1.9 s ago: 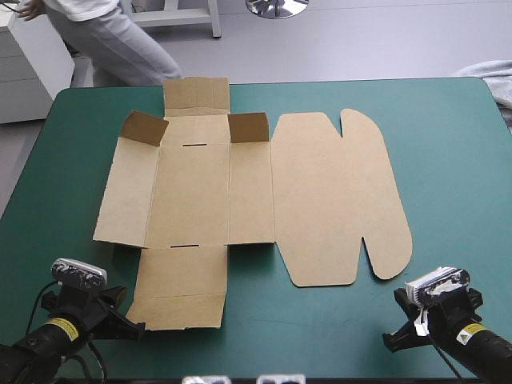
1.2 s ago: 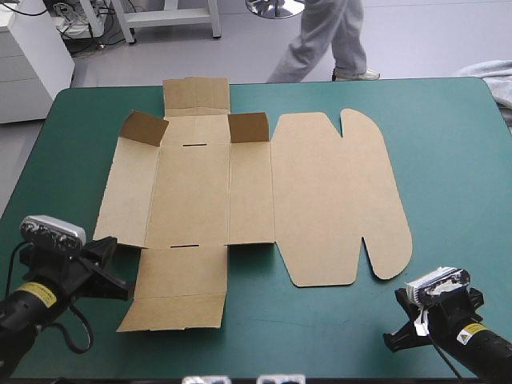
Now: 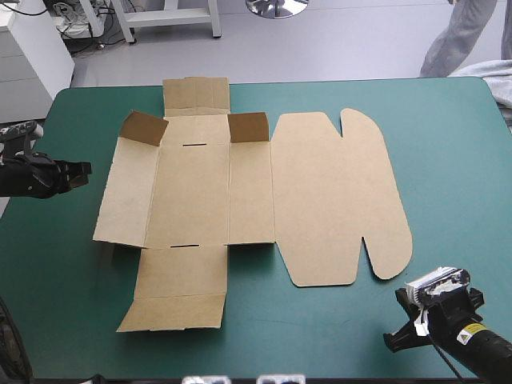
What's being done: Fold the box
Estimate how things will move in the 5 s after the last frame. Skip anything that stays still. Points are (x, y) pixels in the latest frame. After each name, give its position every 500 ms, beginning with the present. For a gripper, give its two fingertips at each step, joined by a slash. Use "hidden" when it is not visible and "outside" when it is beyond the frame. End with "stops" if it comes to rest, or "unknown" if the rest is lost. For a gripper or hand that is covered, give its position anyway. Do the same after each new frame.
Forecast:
brown cardboard box: (248, 202) (248, 202) (248, 202) (248, 202) (249, 202) (247, 198) (249, 208) (261, 232) (271, 235) (290, 242) (283, 253)
left gripper: (90, 166)/(87, 181) (108, 194)/(93, 204) (120, 199)/(100, 211) (137, 201)/(114, 210) (139, 203)/(123, 207) (136, 195)/(129, 196) (152, 172)/(148, 171) (188, 151)/(185, 147) (214, 130)/(213, 124) (246, 144)/(246, 138) (250, 154)/(250, 149)
right gripper: (386, 341)/(398, 292) (386, 341)/(398, 292) (386, 341)/(398, 292) (386, 341)/(398, 292) (386, 341)/(398, 292) (386, 341)/(398, 292) (385, 339)/(397, 290) (386, 328)/(399, 278) (389, 306)/(406, 257) (391, 297)/(408, 248) (389, 263)/(405, 219)

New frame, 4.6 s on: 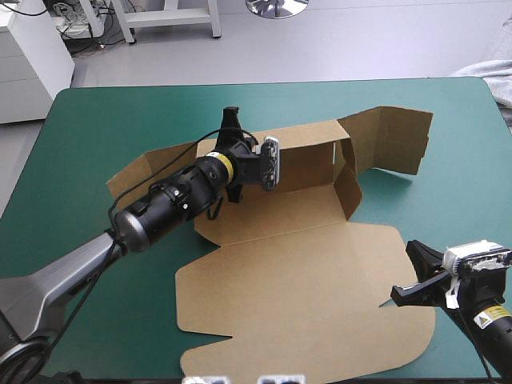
brown cardboard box: (288, 247) (281, 255) (274, 258) (270, 258) (268, 259) (265, 260) stops
left gripper: (246, 146)/(245, 140) (251, 157)/(251, 151) (250, 161)/(251, 155) (247, 160)/(248, 155) stops
right gripper: (393, 294)/(410, 243) (388, 254)/(404, 213) (372, 176)/(388, 151) (348, 108)/(365, 109) (339, 106)/(357, 116) (338, 128)/(357, 138) (347, 151)/(363, 162) (343, 183)/(360, 174) (345, 223)/(354, 196) (337, 227)/(340, 198) (328, 229)/(325, 199)

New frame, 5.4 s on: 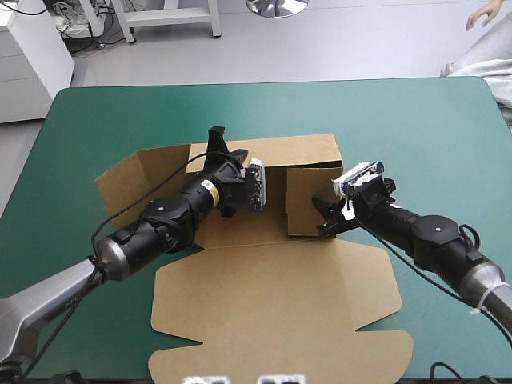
brown cardboard box: (261, 261) (265, 261) (269, 262) (277, 265) (287, 269) (288, 259) (286, 261) (285, 265) (298, 258) (307, 256) (302, 249)
left gripper: (246, 158)/(246, 152) (249, 164)/(249, 147) (252, 171)/(252, 143) (250, 193)/(251, 157) (245, 223)/(247, 183) (147, 164)/(177, 204) (97, 157)/(115, 179) (85, 168)/(95, 174) stops
right gripper: (320, 231)/(314, 200) (320, 226)/(321, 195) (321, 221)/(328, 190) (321, 219)/(332, 188) (321, 219)/(332, 188) (320, 207)/(333, 178) (319, 210)/(331, 180) (326, 214)/(332, 184) (348, 186)/(355, 173) (347, 168)/(357, 166) (339, 163)/(353, 160)

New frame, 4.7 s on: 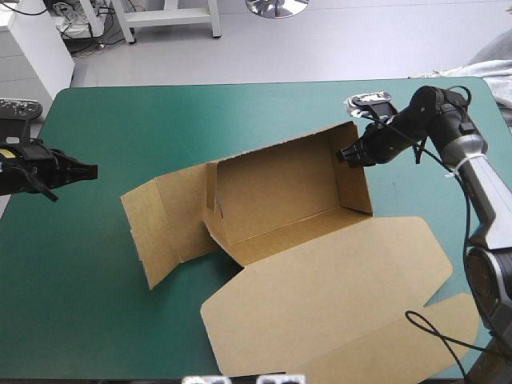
brown cardboard box: (307, 255) (299, 246) (296, 239) (296, 239) (304, 246) (299, 214) (325, 187) (328, 186) (332, 184) (326, 191) (320, 191)
left gripper: (86, 167)/(97, 173) (87, 164)/(97, 170) (88, 163)/(98, 169) (88, 163)/(98, 169) (88, 163)/(98, 169) (86, 162)/(95, 167) (91, 156)/(98, 160) (142, 145)/(146, 151) (193, 134)/(194, 141) (214, 121)/(214, 128) (225, 116)/(225, 122)
right gripper: (345, 161)/(355, 161) (335, 164)/(351, 159) (336, 151)/(352, 146) (326, 178)/(350, 166) (336, 174)/(346, 170) (356, 144)/(366, 140) (392, 118)/(403, 116) (394, 117)/(405, 114) (396, 116)/(408, 113) (377, 120)/(388, 117) (364, 121)/(375, 118)

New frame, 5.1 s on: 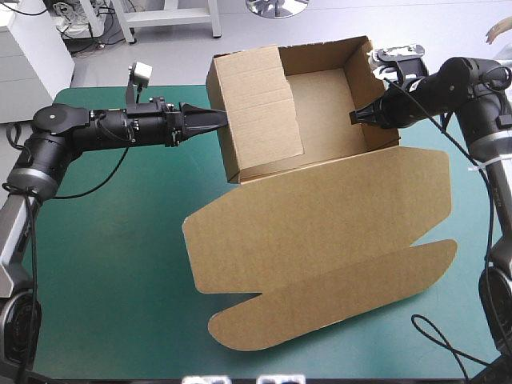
brown cardboard box: (319, 190) (311, 183) (290, 182) (283, 186) (282, 205) (281, 225) (287, 237) (292, 242) (293, 243) (296, 243) (298, 243)
left gripper: (227, 116)/(227, 122) (230, 115)/(230, 122) (222, 112)/(220, 123) (219, 109)/(213, 136) (220, 131)/(207, 147) (221, 153)/(200, 158) (220, 169)/(203, 169) (219, 175)/(209, 175) (224, 185)/(205, 182) (232, 178)/(204, 172) (210, 150)/(196, 157)
right gripper: (362, 121)/(374, 118) (352, 121)/(363, 118) (338, 118)/(349, 117) (330, 125)/(342, 123) (330, 142)/(341, 141) (330, 160)/(340, 159) (334, 171)/(344, 169) (338, 176)/(347, 174) (334, 181)/(353, 176) (328, 174)/(357, 167) (326, 159)/(356, 150)

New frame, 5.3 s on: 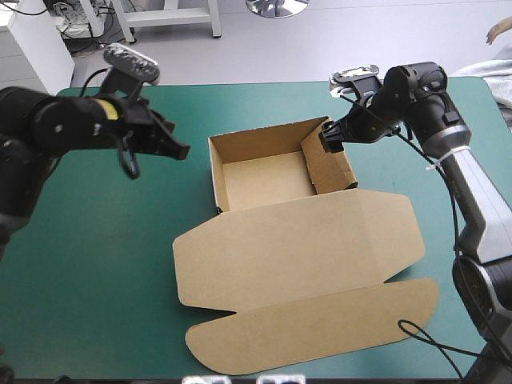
brown cardboard box: (298, 243) (298, 243) (309, 246) (325, 239) (352, 204) (418, 187) (433, 195) (433, 202) stops
left gripper: (173, 126)/(185, 154) (137, 235)/(152, 265) (124, 281)/(139, 312) (124, 287)/(139, 318) (124, 287)/(139, 318) (124, 287)/(139, 318) (124, 287)/(139, 318) (126, 283)/(141, 315) (132, 268)/(147, 303) (136, 267)/(150, 305) (138, 284)/(150, 324)
right gripper: (330, 150)/(353, 139) (325, 165)/(353, 154) (329, 169)/(350, 161) (343, 158)/(352, 154) (386, 131)/(395, 128) (479, 129)/(488, 128) (500, 140)/(510, 141) (476, 142)/(497, 143) (429, 164)/(436, 149) (399, 217)/(400, 184) (389, 308)/(397, 258)

